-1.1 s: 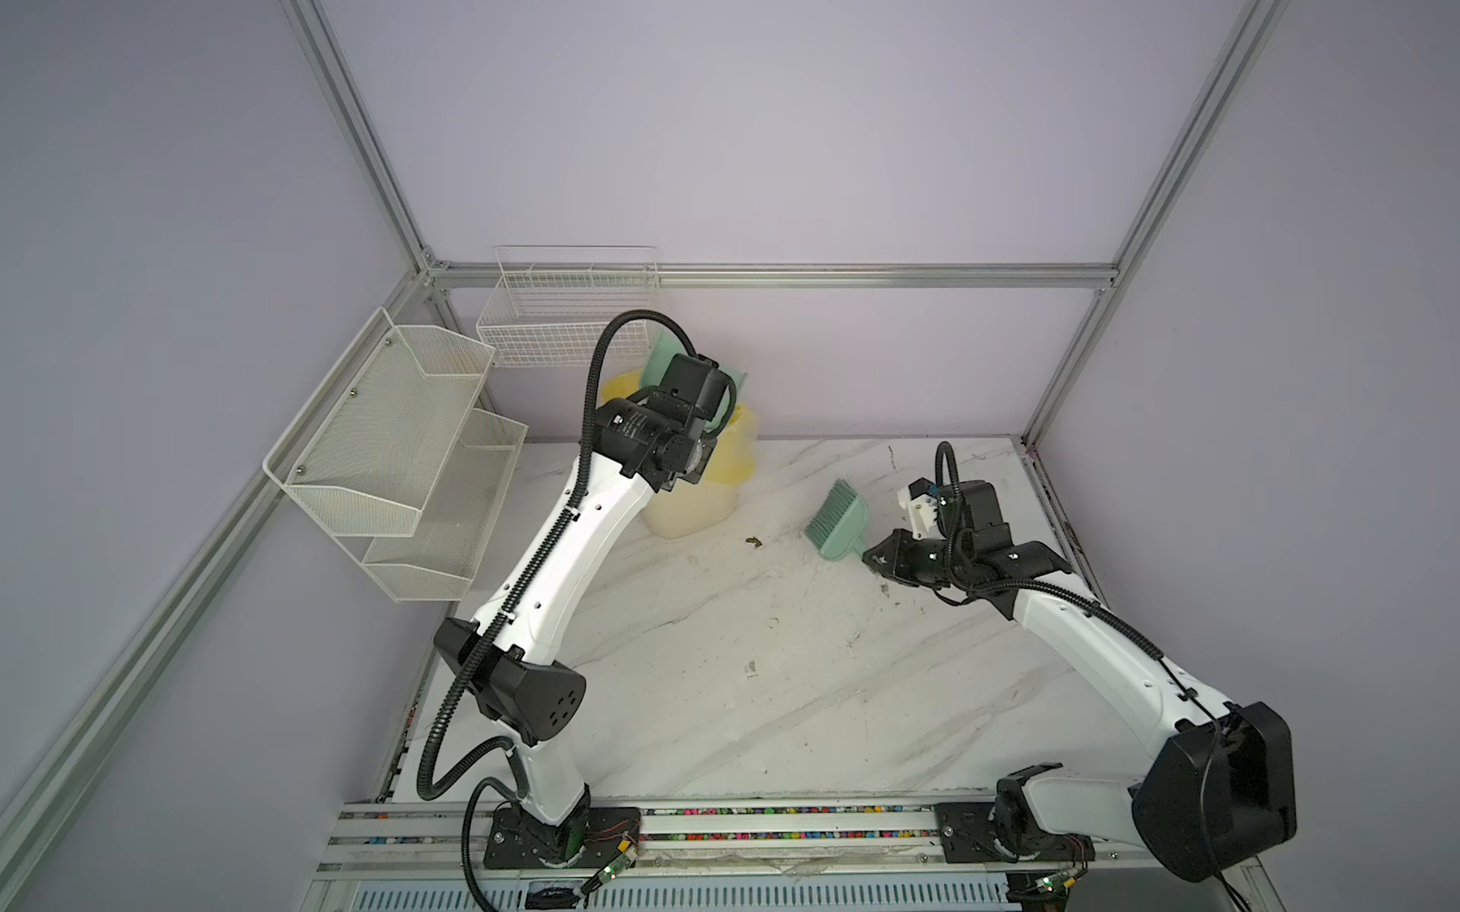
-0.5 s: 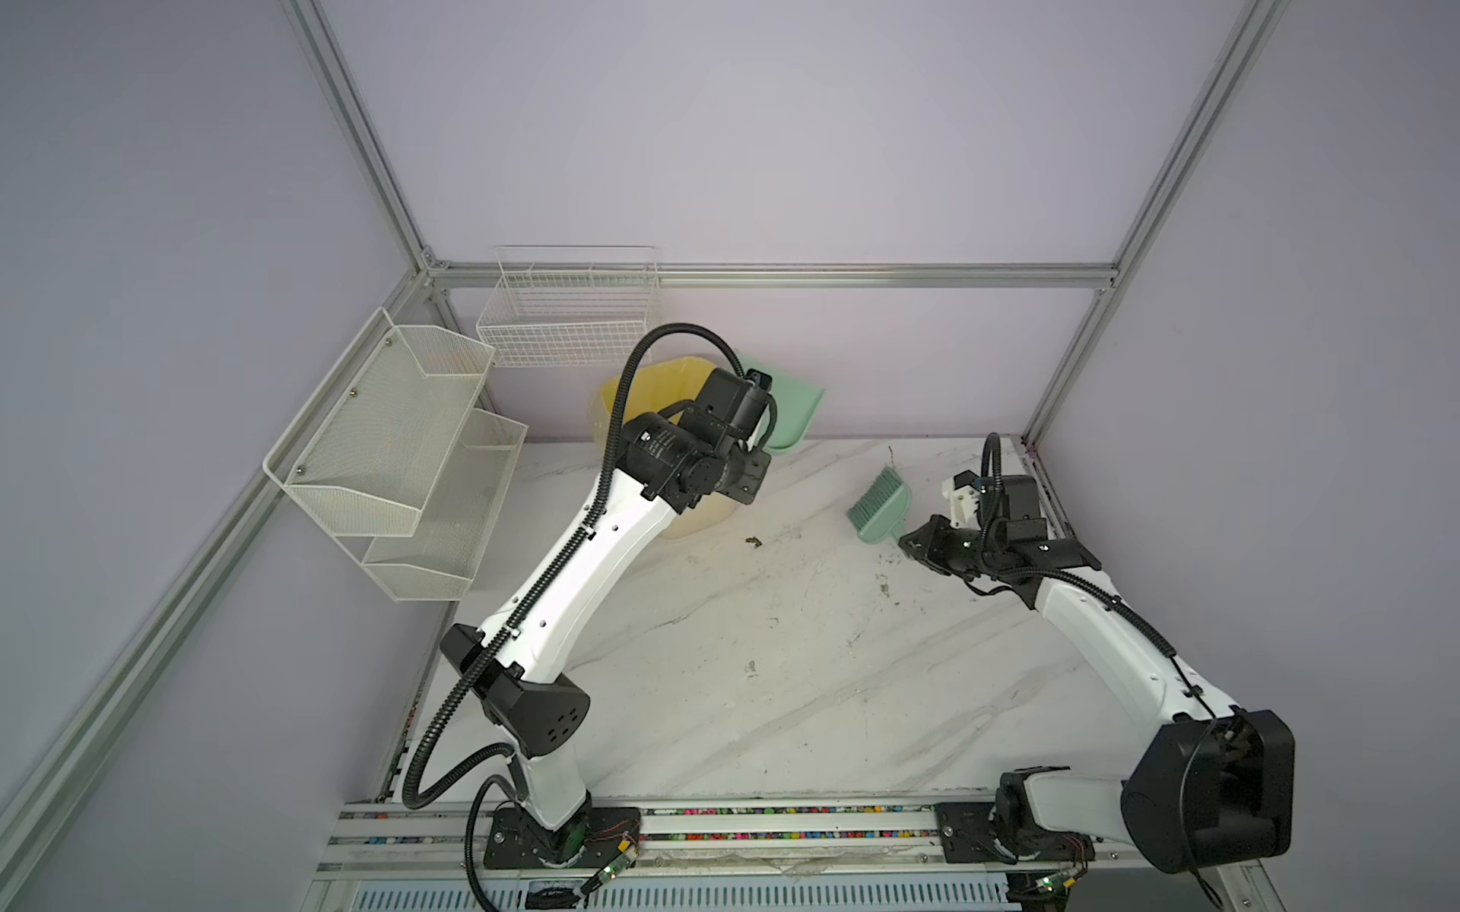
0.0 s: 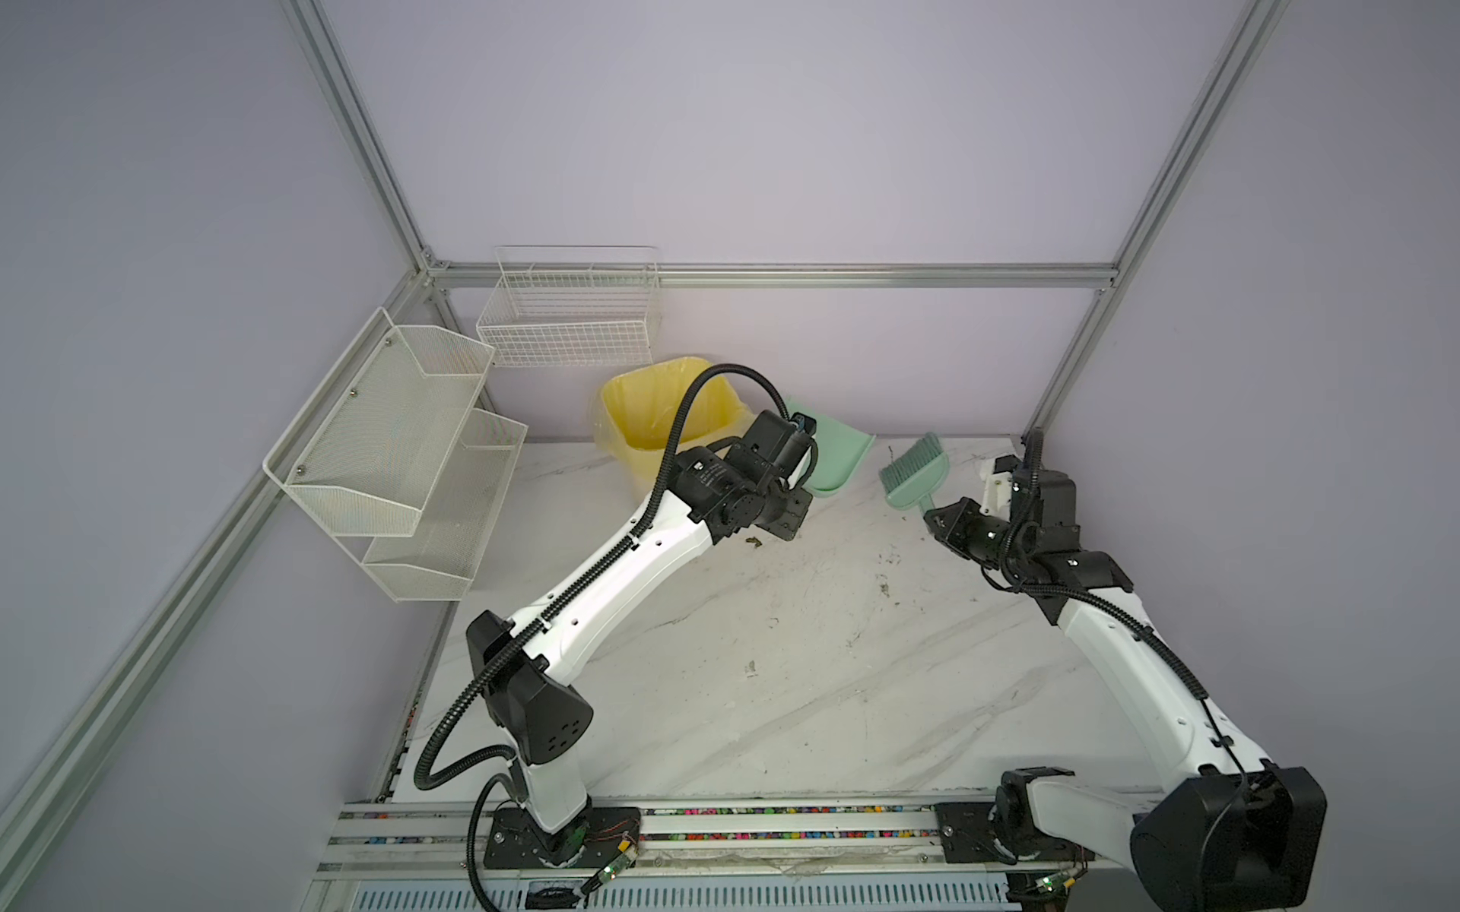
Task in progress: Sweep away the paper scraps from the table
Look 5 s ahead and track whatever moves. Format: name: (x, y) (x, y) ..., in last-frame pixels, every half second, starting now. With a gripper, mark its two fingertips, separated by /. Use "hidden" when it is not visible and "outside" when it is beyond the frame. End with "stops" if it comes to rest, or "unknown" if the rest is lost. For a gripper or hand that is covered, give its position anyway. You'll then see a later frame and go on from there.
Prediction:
green dustpan: (828, 454) (842, 483) (851, 513) (851, 537) (849, 543) (847, 536) stops
green hand brush: (917, 477) (928, 467) (922, 454) (905, 470) (890, 486) (875, 502) (860, 518) (858, 522) stops
robot's left gripper: (778, 499)/(792, 506) (796, 525)/(809, 531) (810, 549)/(822, 554) (813, 569)/(825, 574) (819, 564)/(830, 569) (824, 559)/(834, 563) (819, 553)/(837, 561) (818, 535)/(844, 547) (804, 528)/(832, 541) (770, 532)/(809, 548) (705, 541)/(761, 558)
robot's right gripper: (927, 516)/(930, 518) (934, 509)/(937, 512) (929, 497)/(932, 499) (917, 506)/(920, 509) (899, 527)/(901, 530) (863, 547)/(866, 550) (858, 543)/(861, 545) (855, 542)/(866, 552) (866, 537)/(883, 550) (878, 524)/(899, 540) (884, 512)/(923, 536)

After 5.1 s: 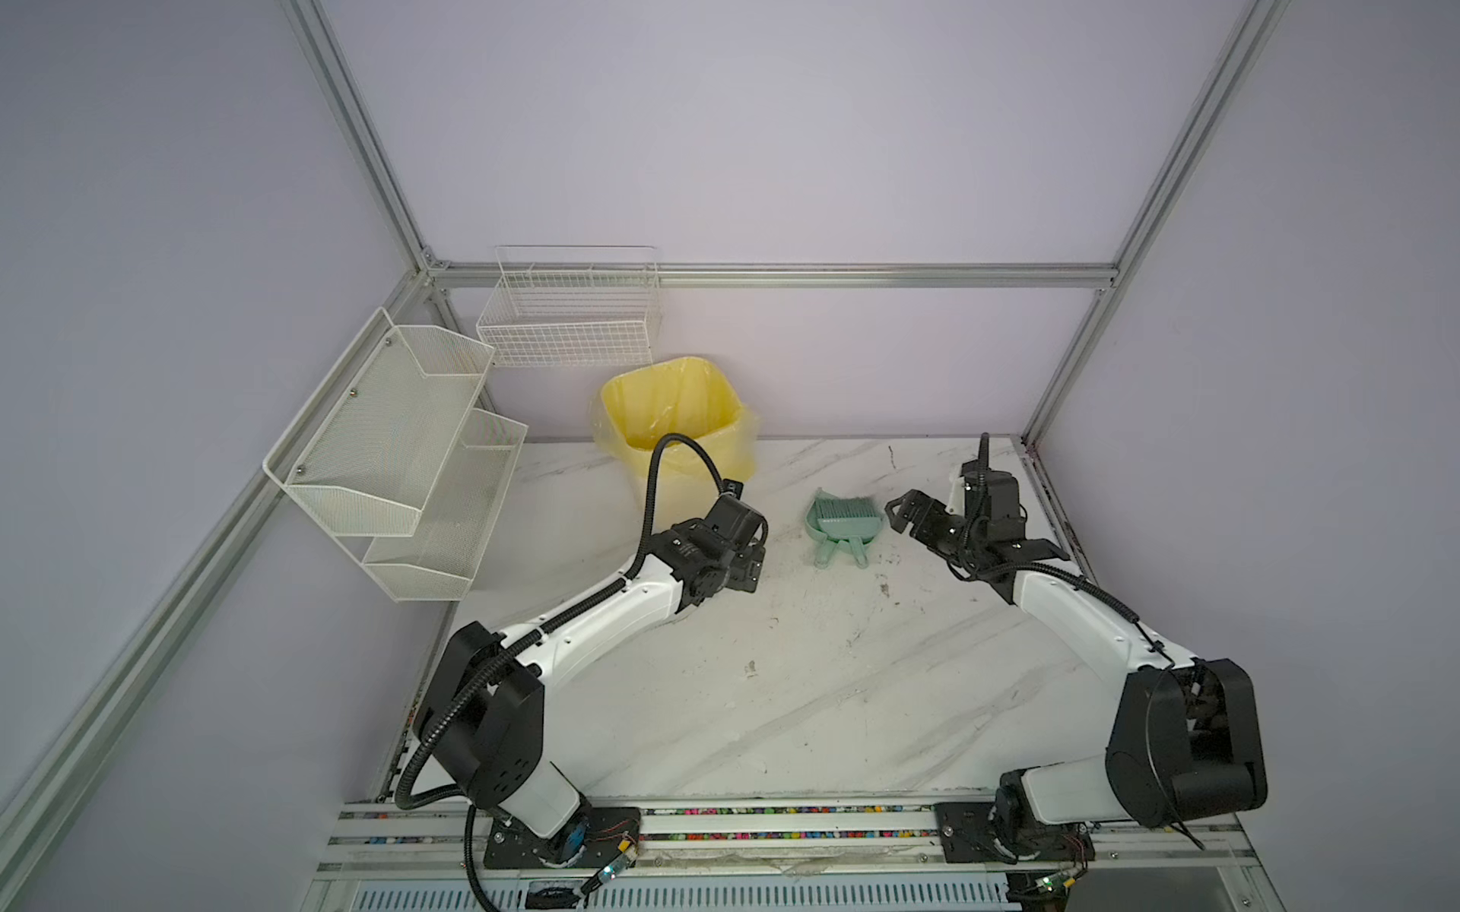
robot's left gripper: (690, 544)/(746, 559) (579, 571)/(640, 561) (525, 589)/(586, 564) (522, 581)/(579, 560) (540, 568)/(597, 557) stops
robot's right gripper: (888, 507)/(928, 531) (897, 505)/(938, 528) (910, 500)/(955, 525) (946, 487)/(997, 512) (977, 504)/(1031, 533) (995, 517)/(1046, 551) (994, 529)/(1043, 564) (971, 527)/(1024, 552) (933, 516)/(987, 524) stops

